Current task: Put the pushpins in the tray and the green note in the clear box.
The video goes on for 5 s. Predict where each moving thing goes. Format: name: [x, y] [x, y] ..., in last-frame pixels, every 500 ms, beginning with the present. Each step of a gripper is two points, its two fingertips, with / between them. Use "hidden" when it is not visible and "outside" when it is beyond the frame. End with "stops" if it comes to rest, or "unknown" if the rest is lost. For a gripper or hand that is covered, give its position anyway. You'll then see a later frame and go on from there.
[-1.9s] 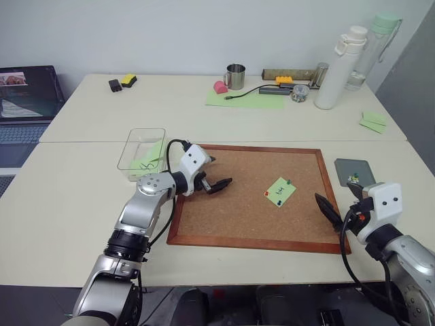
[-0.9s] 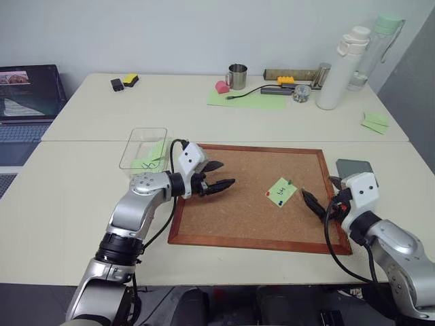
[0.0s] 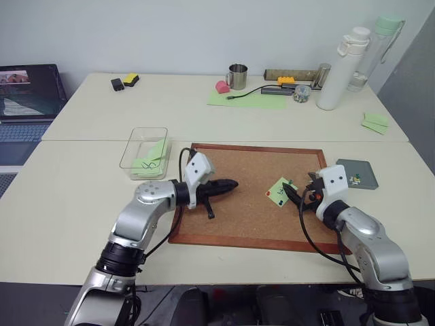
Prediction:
green pushpin: [290, 182] [292, 183] hidden hidden hidden hidden [352, 169] [352, 169] [352, 169] [352, 169] hidden
left gripper: [238, 184]/[237, 183] [245, 202]/[244, 200] stops
right gripper: [283, 183]/[308, 173] [277, 181]/[300, 177] [283, 181]/[295, 178] [295, 179]/[298, 177] [332, 171]/[335, 170] [355, 169]/[358, 167] [353, 168]/[362, 167] [297, 192]/[306, 187] [275, 203]/[285, 197] [275, 201]/[279, 198] [309, 177]/[311, 175]

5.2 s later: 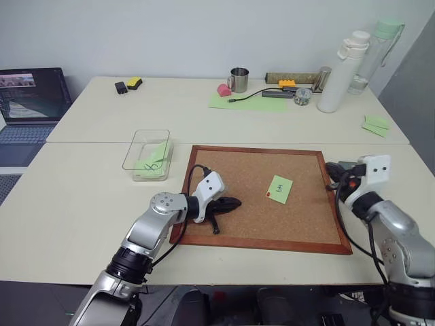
red pushpin: [268, 194] [267, 194] [267, 195] [266, 195] [264, 195] [265, 195] [265, 195] hidden hidden [261, 195] [255, 195]
green paper note: [279, 190] [279, 190] [279, 190] [278, 189] [275, 187] [275, 187] [275, 187] [277, 186] [280, 182] [270, 180] [260, 177]
left gripper: [241, 203]/[241, 202] [240, 204]/[240, 203] [240, 204]/[239, 203] [240, 204]/[239, 203] [239, 204]/[239, 203] [239, 204]/[238, 203] [238, 205]/[237, 203] [239, 204]/[238, 203] [245, 198]/[243, 196] [257, 184]/[254, 181] [260, 178]/[261, 175]
right gripper: [326, 165]/[328, 163] [351, 168]/[355, 166] [320, 172]/[329, 168] [268, 192]/[277, 185] [263, 189]/[271, 182] [263, 187]/[272, 179] [258, 195]/[265, 189] [262, 192]/[264, 189] [265, 191]/[267, 188] [256, 196]/[257, 192] [248, 197]/[250, 192]

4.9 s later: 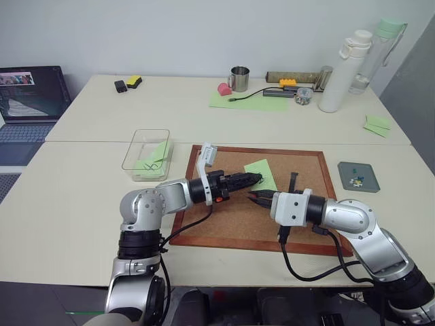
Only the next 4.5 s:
green pushpin: [355, 170] [355, 170] [355, 170] hidden [354, 169] [356, 170] [359, 171] [364, 174] hidden hidden
red pushpin: [255, 195] [255, 194] [255, 194] hidden hidden hidden [364, 179] hidden hidden hidden
green paper note: [261, 177] [257, 177] [253, 177] [262, 172] [284, 179] [284, 182] [236, 156] [148, 129] [164, 152] [154, 158]
left gripper: [261, 179]/[262, 175] [256, 177]/[258, 174] [252, 176]/[254, 174] [261, 171]/[263, 169] [285, 179]/[284, 176] [285, 183]/[283, 180] [236, 158]/[234, 155] [149, 132]/[146, 129] [169, 143]/[145, 138] [222, 185]/[212, 170]
right gripper: [247, 197]/[249, 192] [248, 196]/[250, 191] [249, 195]/[251, 190] [290, 168]/[292, 164] [347, 173]/[351, 168] [355, 165]/[365, 165] [336, 159]/[354, 154] [269, 175]/[283, 157] [280, 177]/[296, 162] [311, 194]/[326, 180]

